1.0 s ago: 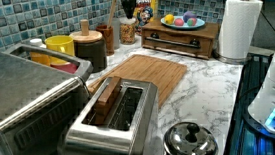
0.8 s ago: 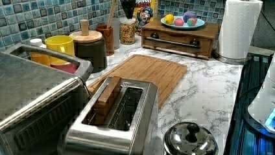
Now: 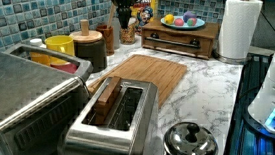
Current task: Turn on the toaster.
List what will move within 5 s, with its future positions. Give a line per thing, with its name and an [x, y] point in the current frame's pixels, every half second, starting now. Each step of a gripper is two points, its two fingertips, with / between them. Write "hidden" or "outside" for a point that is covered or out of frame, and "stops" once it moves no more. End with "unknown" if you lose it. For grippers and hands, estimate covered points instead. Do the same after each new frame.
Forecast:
brown wooden toast slice: [108, 103] [108, 103] [108, 103] [108, 103] [108, 103] [108, 104] [107, 108] [106, 112] [104, 116] stops
black robot gripper: [123, 29]/[125, 28] [128, 43]/[129, 42] [130, 47]/[132, 46] [129, 56]/[130, 55] [129, 70]/[131, 69] [134, 79]/[136, 78] [133, 87]/[135, 86] [132, 91]/[134, 89] [130, 95]/[132, 94] stops

